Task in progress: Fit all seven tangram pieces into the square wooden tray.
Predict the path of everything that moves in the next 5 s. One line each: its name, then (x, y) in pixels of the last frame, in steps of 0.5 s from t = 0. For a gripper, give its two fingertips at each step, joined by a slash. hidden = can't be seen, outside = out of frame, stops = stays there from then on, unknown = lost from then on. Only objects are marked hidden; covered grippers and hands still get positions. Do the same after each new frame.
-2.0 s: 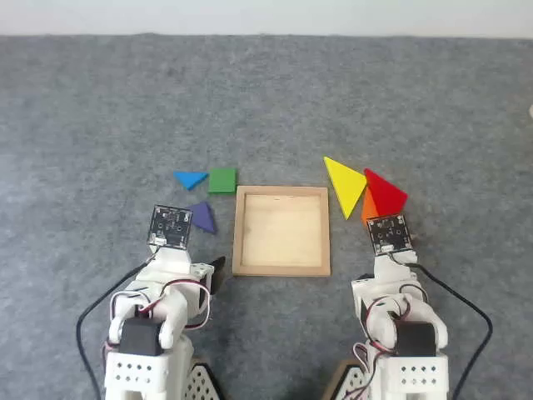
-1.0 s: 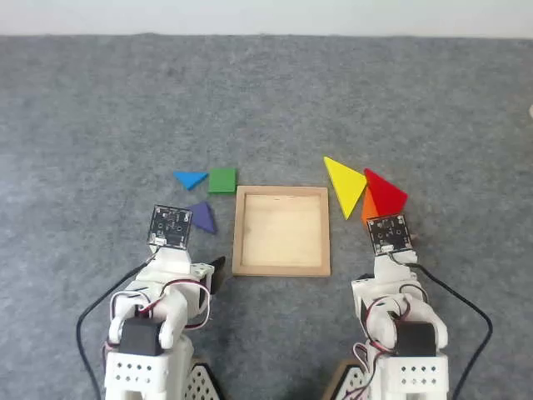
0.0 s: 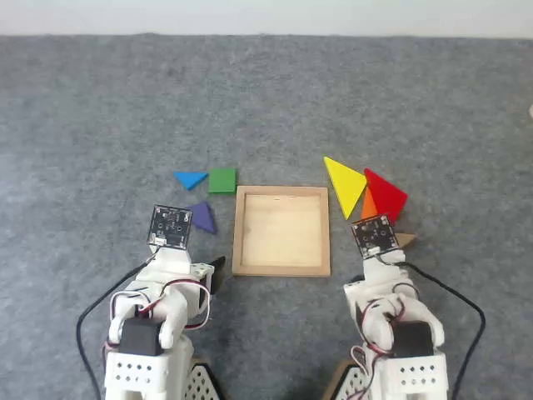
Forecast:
red large triangle: (386, 199) (386, 199) (386, 199) (386, 199) (389, 204) (402, 218) (414, 227) (438, 235) (457, 245) (466, 257) (476, 263)
right gripper: (369, 269)/(381, 267) (391, 244)/(404, 243) (400, 199)/(414, 196) (379, 175)/(392, 171) (377, 189)/(392, 184) (389, 208)/(405, 202) (400, 219)/(416, 216) (425, 228)/(442, 227) (445, 236)/(463, 235) (454, 248)/(473, 248) (461, 255)/(482, 256)

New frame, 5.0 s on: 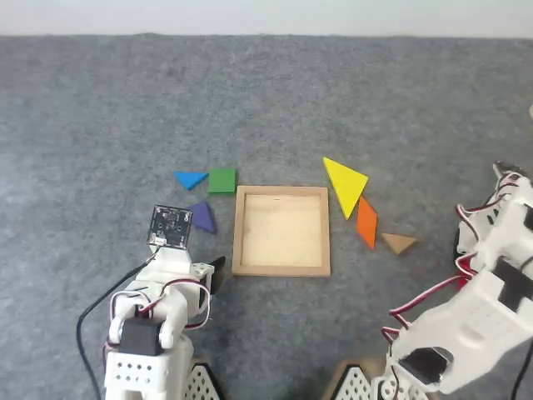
red large triangle: (476, 263) (480, 262) (484, 261) (484, 259) (482, 257) (475, 260) (474, 268) (477, 271) (477, 268) (475, 268) (473, 274)
right gripper: (461, 255)/(482, 256) (466, 252)/(487, 255) (470, 249)/(493, 254) (468, 248)/(494, 252) (462, 247)/(492, 250) (455, 249)/(489, 251) (456, 259)/(490, 261) (461, 260)/(493, 264) (459, 256)/(491, 259) stops

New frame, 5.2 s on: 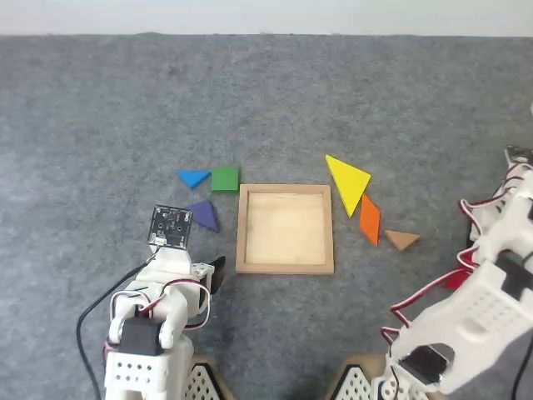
red large triangle: (472, 276) (459, 294) (462, 301) (473, 305) (455, 290) (396, 244) (337, 197) (300, 188) (283, 205) (266, 214) (262, 232)
right gripper: (469, 250)/(495, 258) (462, 266)/(489, 277) (448, 284)/(479, 295) (457, 288)/(487, 301) (441, 278)/(469, 289) (382, 238)/(411, 240) (324, 199)/(353, 192) (287, 193)/(316, 181) (271, 211)/(299, 196) (255, 222)/(282, 204) (252, 235)/(281, 216)

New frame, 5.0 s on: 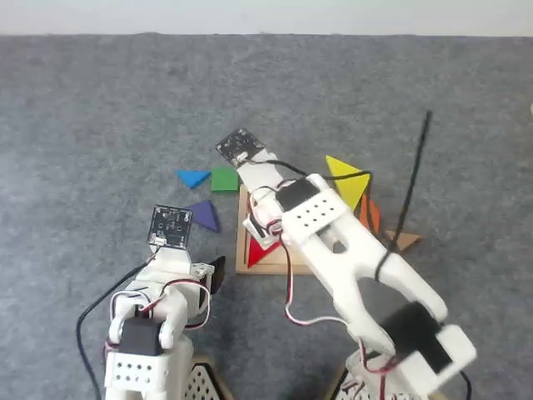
yellow large triangle: (349, 182) (349, 182) (349, 182) (349, 182) (349, 186) (351, 196) (352, 203) (353, 203) (355, 203) (362, 205) (390, 219)
orange parallelogram: (370, 220) (370, 220) (370, 220) (370, 220) (370, 221) (371, 222) (373, 224) (374, 225) (376, 226) (381, 231) (395, 249)
right gripper: (252, 236)/(281, 217) (260, 225)/(290, 207) (297, 203)/(328, 187) (348, 175)/(379, 161) (353, 171)/(382, 157) (357, 179)/(383, 164) (358, 186)/(383, 172) (352, 193)/(377, 177) (345, 200)/(372, 182) (346, 203)/(373, 187) (372, 198)/(400, 189)

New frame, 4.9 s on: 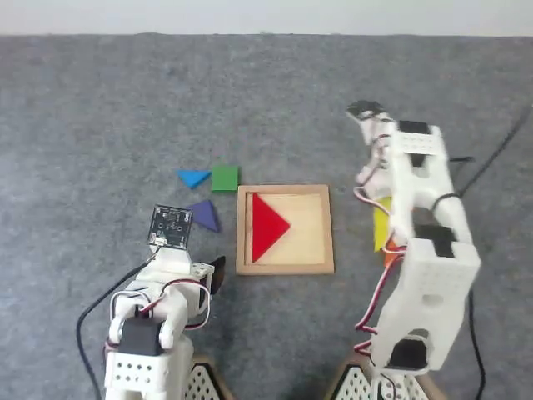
yellow large triangle: (386, 217) (402, 228) (403, 228) (399, 230) (383, 195) (384, 193) (386, 191) (388, 189) (389, 189) (389, 189) (385, 187)
orange parallelogram: (395, 248) (396, 254) (396, 254) (393, 259) (403, 289) stops
right gripper: (371, 197)/(398, 188) (376, 202)/(408, 194) (376, 227)/(413, 223) (377, 233)/(414, 229) (386, 219)/(416, 213) (385, 209)/(414, 198) (381, 204)/(409, 187) (378, 200)/(405, 179) (381, 202)/(408, 181) (381, 204)/(408, 182) (380, 203)/(403, 181)

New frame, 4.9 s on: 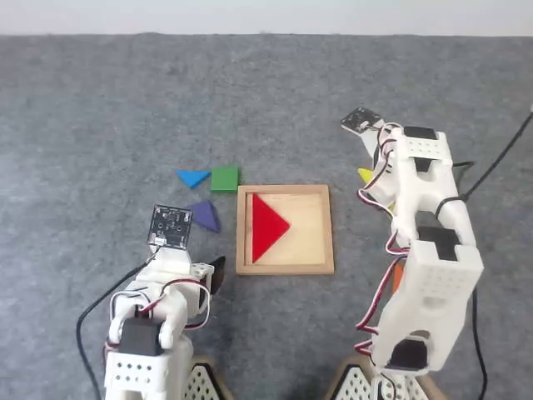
yellow large triangle: (388, 189) (377, 182) (375, 180) (375, 180) (375, 180) (376, 181) (379, 187) (382, 189) (384, 192) (387, 194) (387, 195)
right gripper: (381, 204)/(406, 182) (379, 199)/(398, 177) (374, 196)/(396, 172) (366, 194)/(390, 166) (367, 196)/(389, 168) (370, 194)/(389, 169) (371, 197)/(390, 173) (366, 197)/(389, 171) (372, 203)/(394, 177) (379, 210)/(400, 183) (382, 213)/(400, 185)

